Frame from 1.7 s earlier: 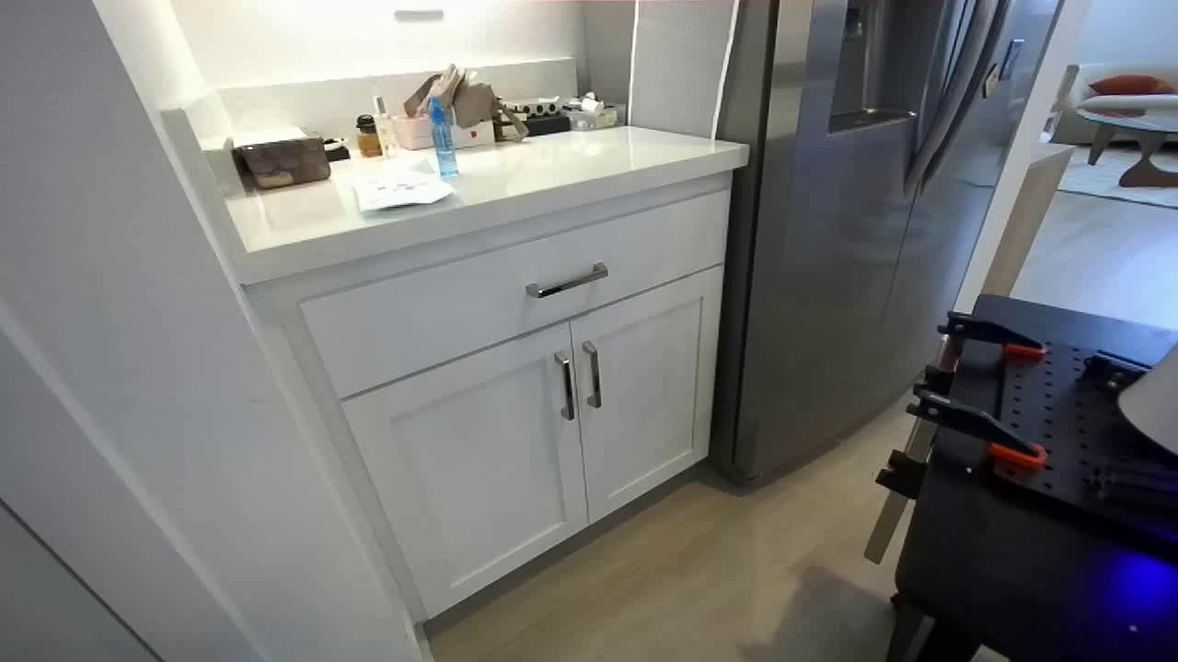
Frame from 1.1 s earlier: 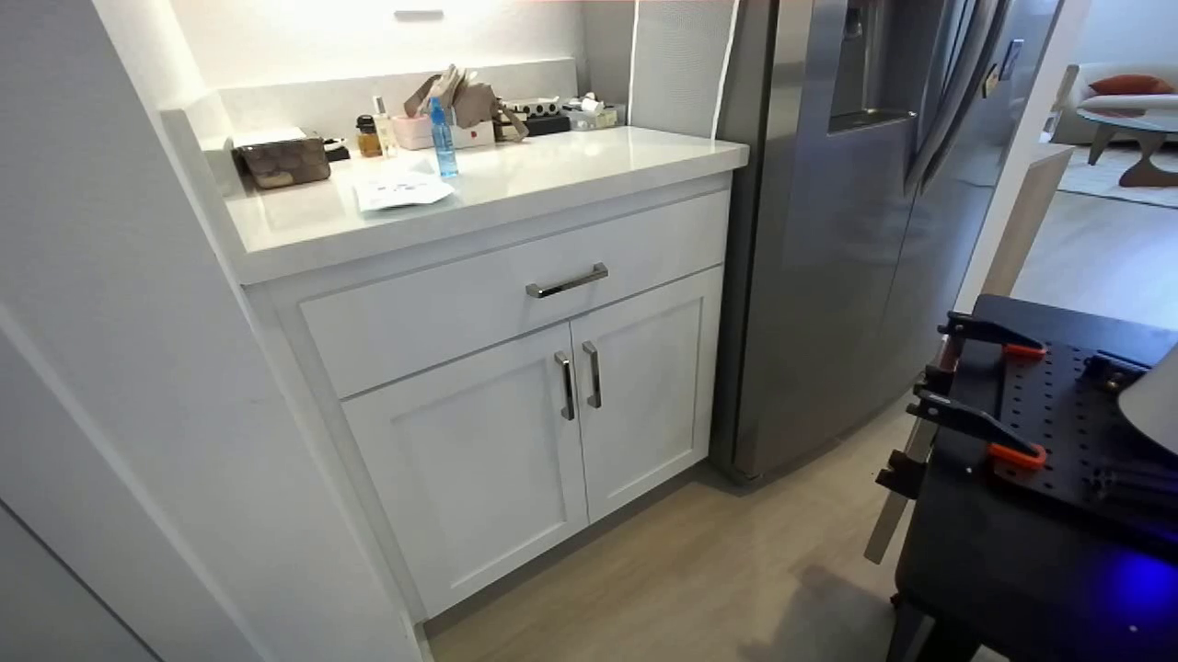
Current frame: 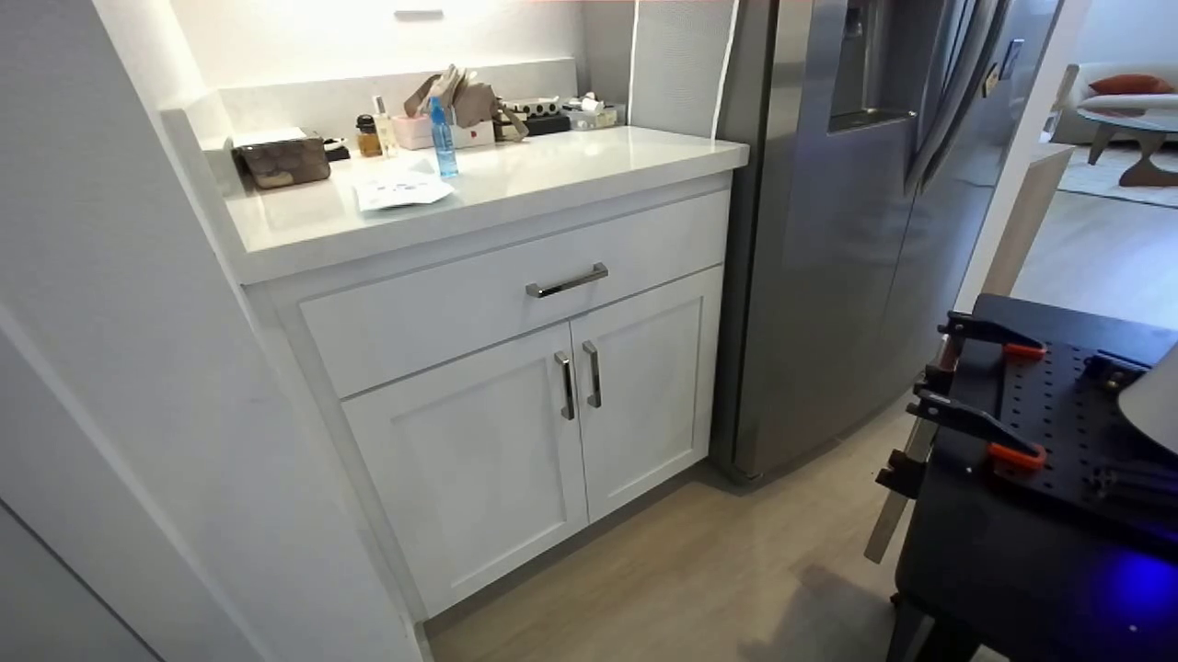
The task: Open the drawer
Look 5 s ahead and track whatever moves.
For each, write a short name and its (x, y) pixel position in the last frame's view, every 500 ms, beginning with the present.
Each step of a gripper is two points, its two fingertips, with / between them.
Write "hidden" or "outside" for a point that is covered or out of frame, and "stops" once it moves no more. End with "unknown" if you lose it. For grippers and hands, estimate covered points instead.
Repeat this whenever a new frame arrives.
gripper: outside outside (735, 30)/(676, 48) (670, 130)/(597, 144) (662, 155)/(587, 158) (637, 184)/(572, 170) (634, 199)/(587, 172) (647, 248)/(604, 222) (645, 273)/(602, 247) (636, 278)/(590, 251) (626, 284)/(583, 251)

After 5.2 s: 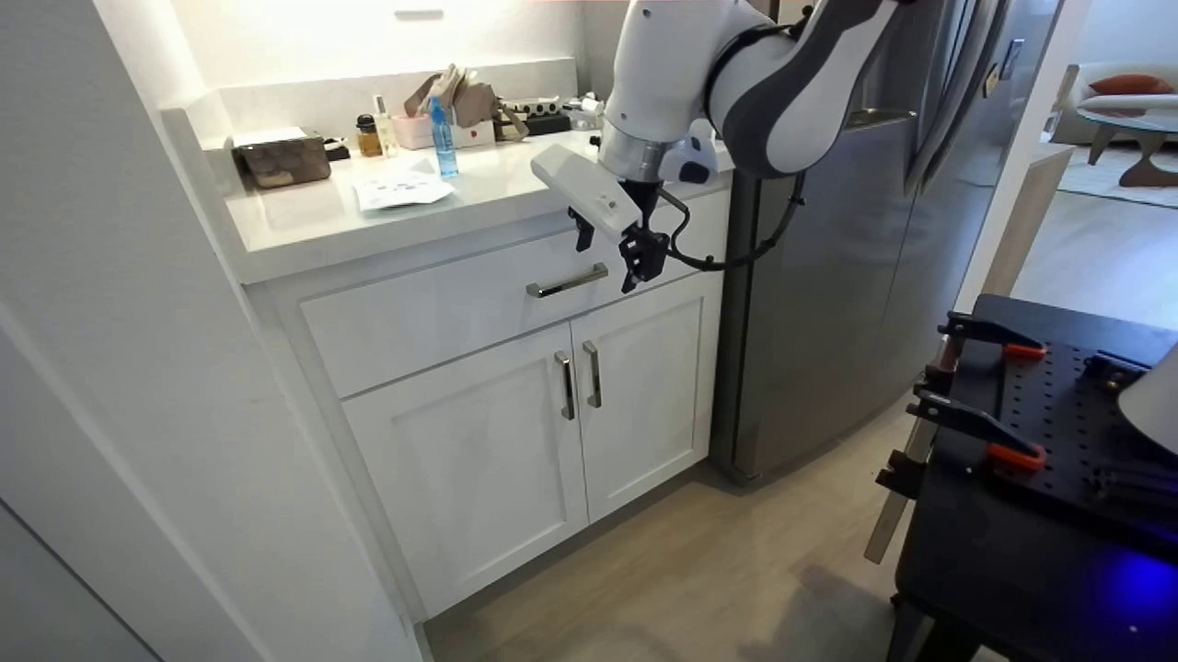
gripper: (625, 288)/(583, 250) (618, 265)/(584, 221) (637, 320)/(605, 275) (635, 330)/(607, 283) (588, 303)/(562, 254) (588, 306)/(562, 259) (591, 303)/(568, 258) (588, 306)/(566, 262) (587, 307)/(565, 263) (578, 298)/(561, 265) (570, 289)/(565, 280)

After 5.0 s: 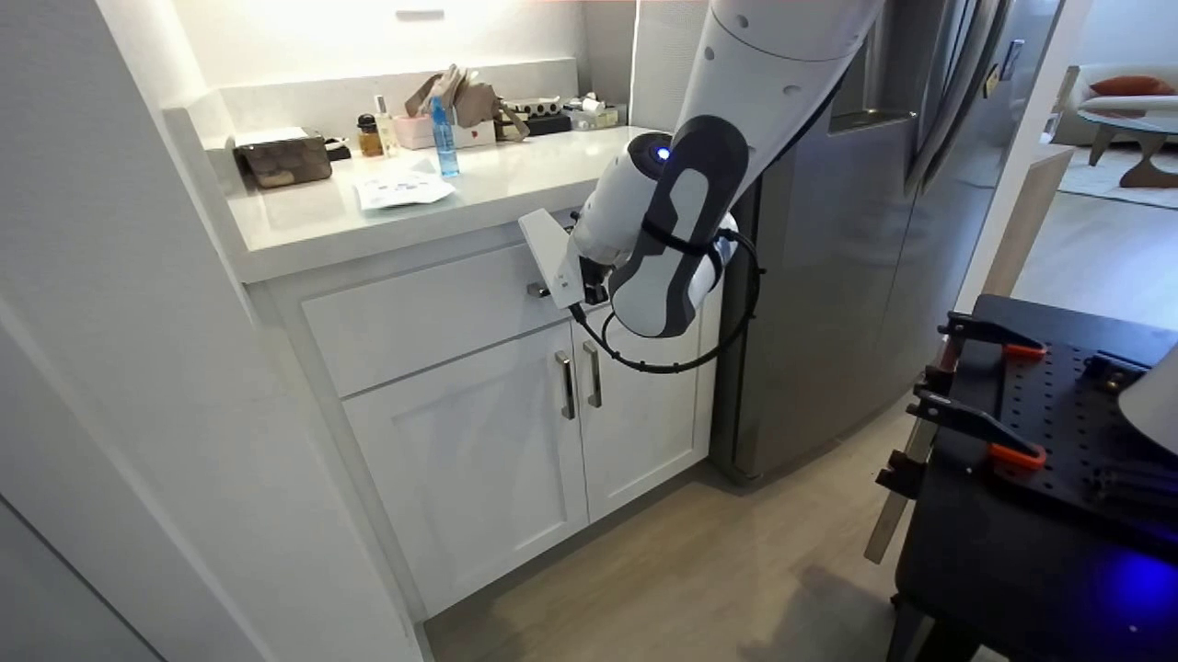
white drawer with metal handle: (526, 289) (526, 289) (528, 291) (531, 295) (537, 302) (544, 311) (550, 318) stops
gripper: (570, 289)/(565, 280) (570, 288)/(566, 281) (572, 290)/(568, 282) (578, 294)/(574, 286) (589, 302)/(585, 294) (617, 322)/(612, 315) (632, 333)/(626, 325) (637, 337)/(631, 330) (637, 337)/(630, 330) (655, 355)/(635, 334) (680, 375)/(637, 335)

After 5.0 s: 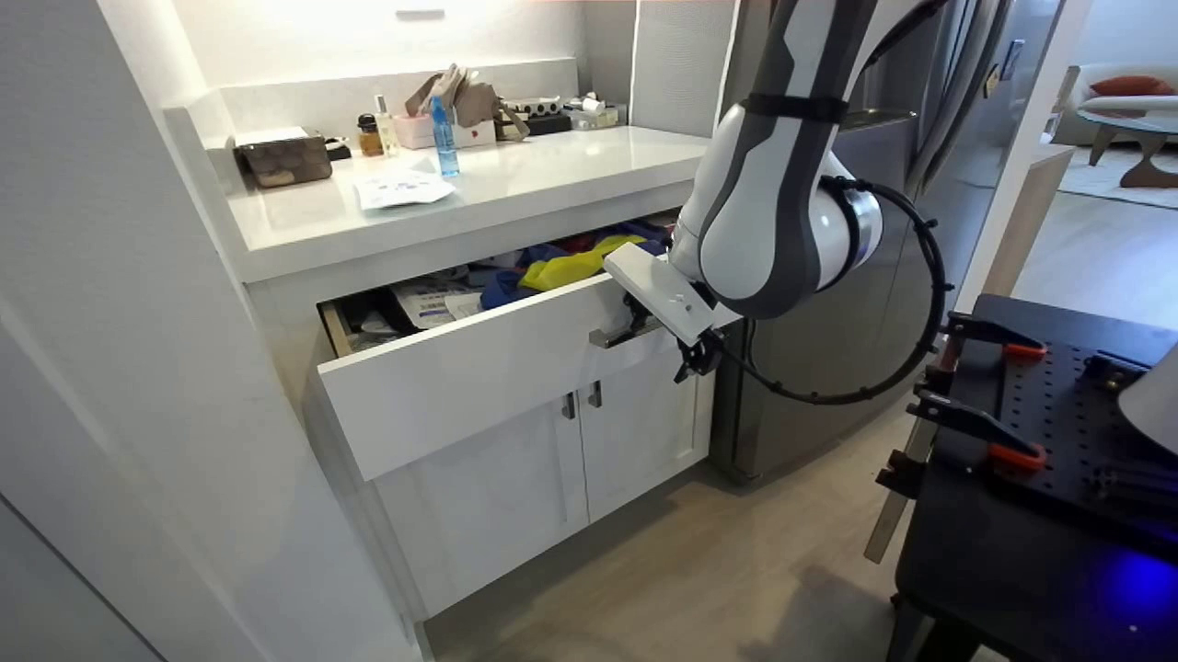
white drawer with metal handle: (554, 322) (554, 322) (558, 327) (562, 329) (564, 334) (571, 338) (572, 339) (573, 341) (576, 345) stops
gripper: (680, 375)/(637, 335) (677, 373)/(637, 335) (664, 358)/(645, 340) (669, 362)/(650, 343) (677, 367)/(658, 349) (691, 375)/(670, 356) (707, 390)/(672, 356) (721, 401)/(673, 356) (728, 405)/(679, 359) (740, 409)/(688, 363) (756, 382)/(701, 337)

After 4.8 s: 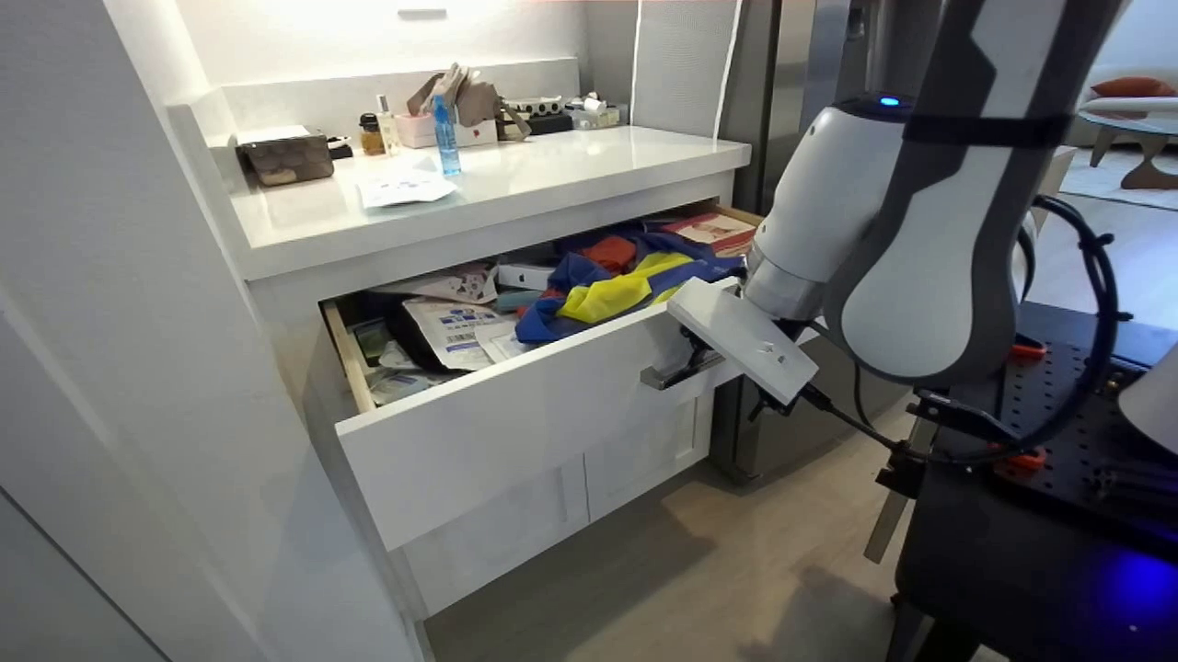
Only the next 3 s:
gripper: (752, 410)/(696, 364) (747, 342)/(695, 296) (756, 332)/(705, 287) (764, 318)/(709, 279) (763, 295)/(710, 256) (758, 277)/(705, 237) (756, 268)/(701, 228)

